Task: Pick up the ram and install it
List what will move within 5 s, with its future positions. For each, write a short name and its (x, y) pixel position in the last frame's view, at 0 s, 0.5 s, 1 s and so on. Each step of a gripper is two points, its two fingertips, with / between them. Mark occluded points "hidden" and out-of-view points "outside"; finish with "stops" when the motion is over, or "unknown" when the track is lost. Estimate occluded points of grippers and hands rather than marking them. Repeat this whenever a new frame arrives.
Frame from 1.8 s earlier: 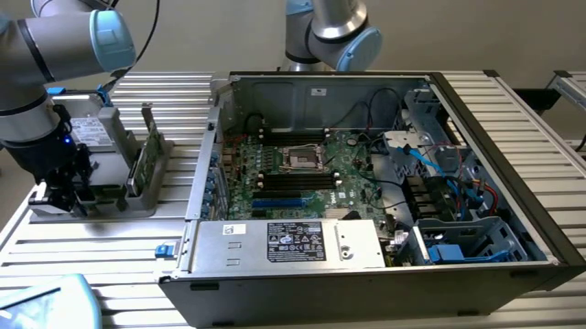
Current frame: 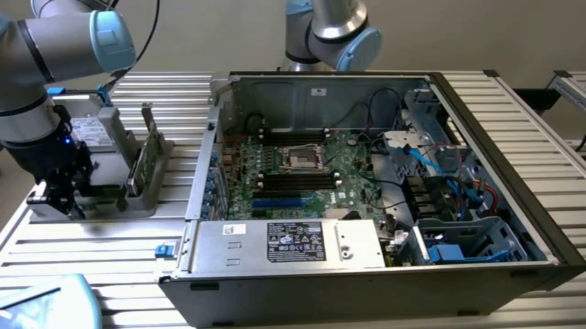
gripper: (87, 196)/(77, 217) (87, 198)/(78, 215) (85, 203)/(81, 211) (83, 206)/(82, 208) (83, 206)/(82, 208) (83, 206)/(82, 208) (83, 206)/(82, 208) (81, 204)/(80, 206) (79, 201)/(78, 203) (77, 198)/(76, 200) (75, 194)/(74, 196)

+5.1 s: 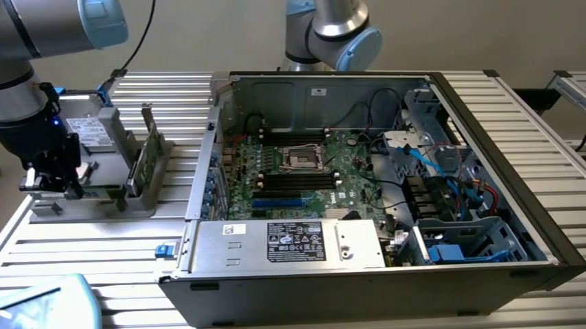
green RAM stick: (69, 195) (63, 186) (57, 177) (51, 168) (54, 160) (58, 151) (65, 144) (72, 140) (83, 136) (94, 133) (105, 129)
gripper: (75, 193)/(74, 195) (71, 187)/(70, 189) (64, 178)/(63, 180) (60, 169)/(59, 171) (62, 160)/(61, 162) (68, 152)/(67, 154) (75, 145)/(74, 147) (84, 141)/(83, 143) (93, 138)/(93, 140) (104, 134)/(103, 136) (116, 130)/(115, 132)

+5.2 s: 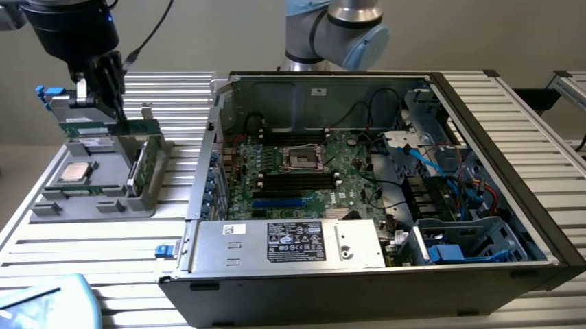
green RAM stick: (110, 128) (121, 121) (131, 115) (139, 110) (148, 107) (161, 104) (174, 102) (185, 100) (190, 99) (201, 99) (218, 99)
gripper: (120, 129)/(120, 131) (132, 123)/(131, 125) (142, 116)/(141, 118) (151, 111)/(150, 113) (159, 109)/(159, 110) (172, 106)/(171, 108) (188, 104)/(188, 106) (198, 101)/(198, 103) (201, 100)/(201, 102) (212, 100)/(212, 102) (228, 100)/(228, 102)

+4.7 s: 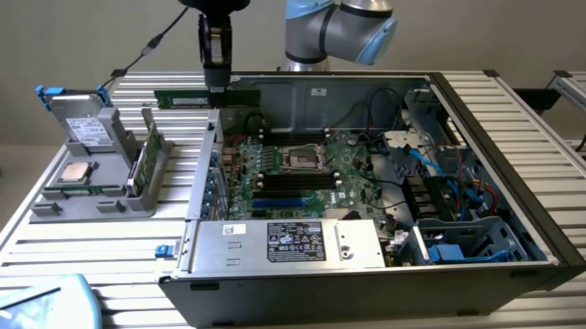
green RAM stick: (207, 99) (225, 99) (242, 100) (260, 102) (277, 105) (291, 109) (300, 113) (304, 115) stops
gripper: (218, 100)/(218, 102) (235, 100)/(235, 102) (252, 100)/(252, 102) (269, 104)/(270, 105) (286, 107)/(287, 109) (300, 111)/(300, 113) (309, 115)/(310, 117) (311, 116)/(312, 118) stops

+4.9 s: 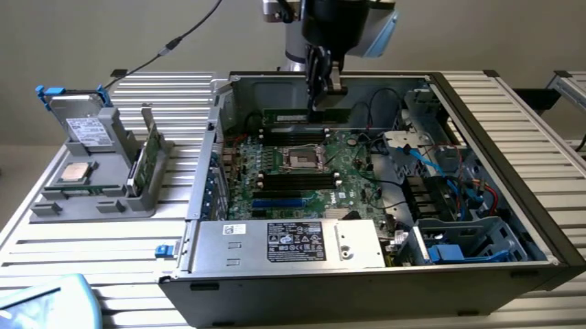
green RAM stick: (306, 117) (306, 119) (307, 121) (307, 122) (307, 123) (307, 123) (307, 124) (307, 124) (307, 124) (307, 127) (306, 131)
gripper: (313, 117)/(314, 119) (314, 119)/(314, 121) (314, 122)/(314, 124) (314, 124)/(314, 125) (314, 125)/(314, 126) (314, 125)/(314, 126) (314, 125)/(314, 126) (314, 125)/(314, 126) (314, 125)/(314, 126) (313, 128)/(314, 130) (313, 132)/(313, 134)

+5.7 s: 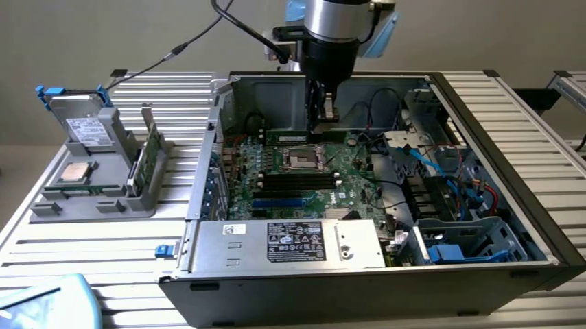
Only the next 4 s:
green RAM stick: (306, 137) (305, 141) (304, 145) (304, 149) (303, 152) (302, 155) (299, 158) (299, 162) (299, 165)
gripper: (312, 138)/(312, 140) (312, 142)/(312, 144) (311, 146)/(312, 148) (311, 150)/(311, 151) (310, 153)/(311, 155) (309, 157)/(310, 159) (305, 160)/(306, 162) (305, 164)/(305, 166) (304, 167)/(305, 168)

